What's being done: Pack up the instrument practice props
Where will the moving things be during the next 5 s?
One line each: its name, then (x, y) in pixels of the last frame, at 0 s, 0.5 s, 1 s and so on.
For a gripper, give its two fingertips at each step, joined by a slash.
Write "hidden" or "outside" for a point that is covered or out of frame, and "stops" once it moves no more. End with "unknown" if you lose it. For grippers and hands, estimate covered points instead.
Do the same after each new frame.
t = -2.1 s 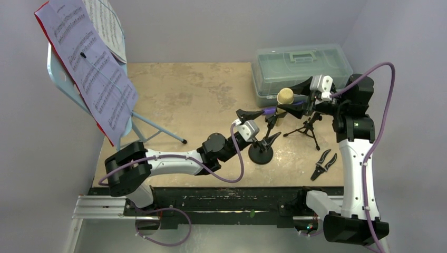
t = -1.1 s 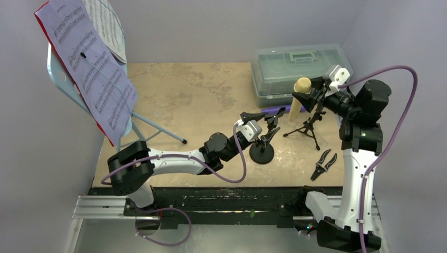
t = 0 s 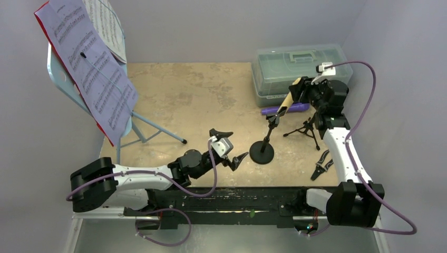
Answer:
cream toy microphone: (291, 97) (290, 99) (289, 100) (282, 115) (277, 127) stops
robot's left gripper: (233, 133)/(248, 151) (228, 141)/(241, 156) (227, 136)/(240, 148) (228, 138)/(241, 150) (228, 141)/(240, 153) (231, 143)/(244, 157) (241, 143)/(251, 160) (264, 134)/(270, 154) (277, 138)/(280, 149) (275, 139)/(277, 142) (264, 125)/(267, 129)
robot's right gripper: (291, 86)/(302, 85) (293, 91)/(303, 94) (294, 88)/(304, 92) (291, 89)/(305, 93) (291, 78)/(309, 79) (281, 93)/(300, 82) (290, 98)/(311, 89) (298, 106)/(319, 99) (297, 112)/(317, 103) (292, 117)/(310, 106) (282, 126)/(295, 112)

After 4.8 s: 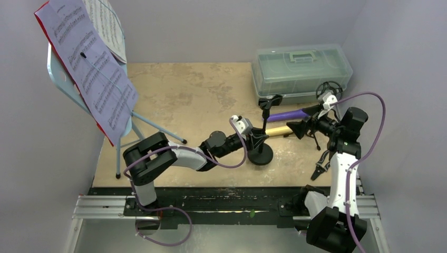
black round-base microphone stand: (263, 135) (267, 127) (271, 118) (271, 122) (270, 124) (270, 124) (270, 122) (269, 120) (269, 123) stops
robot's left gripper: (266, 131)/(268, 134) (266, 117)/(269, 120) (272, 114)/(275, 116) (264, 116)/(273, 127) (266, 121)/(270, 137) (275, 126)/(275, 130) (273, 124)/(275, 126) (269, 120)/(276, 121) (253, 126)/(261, 133) (264, 126)/(270, 138) (269, 126)/(271, 129)
robot's right gripper: (287, 122)/(302, 109) (271, 136)/(278, 119) (268, 136)/(271, 125) (268, 136)/(269, 134) (268, 139)/(268, 136) (268, 139)/(268, 136) (269, 136)/(270, 133) (270, 132)/(271, 129) (270, 137)/(271, 134) stops

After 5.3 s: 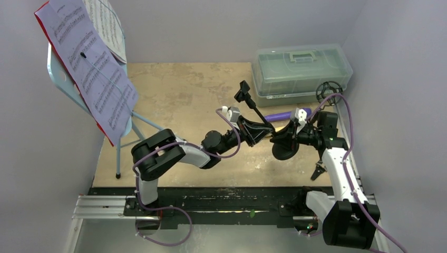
black round-base microphone stand: (269, 126) (269, 121) (269, 120) (269, 123) (268, 126) (269, 125) (272, 120) (275, 118) (276, 125) (277, 130) (277, 131)
robot's left gripper: (271, 127)/(272, 129) (271, 119)/(274, 119) (259, 124)/(275, 127) (258, 131)/(265, 137) (269, 124)/(273, 131) (271, 126)/(272, 127) (278, 115)/(281, 115) (266, 122)/(284, 124) (255, 126)/(265, 138) (266, 129)/(272, 142) (275, 124)/(280, 135)
robot's right gripper: (270, 139)/(271, 136) (272, 131)/(273, 128) (272, 131)/(274, 128) (271, 137)/(272, 134) (270, 138)/(271, 135) (271, 138)/(272, 135) (275, 128)/(277, 125) (273, 130)/(275, 127) (270, 136)/(270, 133) stops

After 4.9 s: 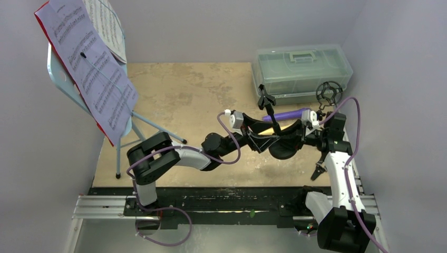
robot's left gripper: (274, 124)/(279, 136) (279, 127)/(279, 128) (280, 119)/(283, 121) (261, 123)/(274, 135) (267, 123)/(275, 138) (275, 125)/(280, 137) (280, 125)/(282, 128) (266, 122)/(281, 132) (269, 120)/(276, 132) (279, 120)/(283, 128) (281, 120)/(284, 126)

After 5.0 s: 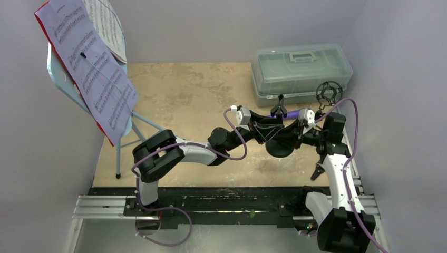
black round-base microphone stand: (279, 134) (279, 134) (270, 133) (236, 103) (233, 83) (235, 75) stops
robot's left gripper: (282, 120)/(284, 125) (282, 120)/(284, 125) (273, 121)/(276, 125) (235, 92)/(239, 94) (232, 72)/(236, 73) (231, 66)/(244, 68) (225, 84)/(243, 91) (225, 118)/(241, 128) (195, 125)/(214, 128) (176, 131)/(193, 124) (163, 132)/(180, 124)
robot's right gripper: (272, 136)/(273, 133) (272, 137)/(273, 133) (270, 144)/(275, 126) (271, 143)/(278, 123) stops

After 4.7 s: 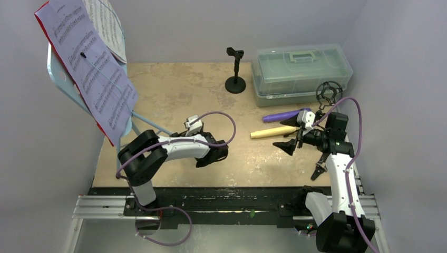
light blue music stand with sheet music: (95, 73) (95, 73) (94, 75) (93, 76) (92, 77) (111, 74) (137, 70) (149, 68) (146, 69) stops
robot's left gripper: (170, 135)/(187, 128) (155, 131)/(172, 120) (147, 131)/(159, 121) (151, 128)/(155, 125) (153, 130)/(158, 127) (162, 131)/(167, 129) (181, 129)/(186, 127) (195, 127)/(199, 126) (191, 131)/(196, 129) (191, 131)/(196, 130) (186, 138)/(203, 134)

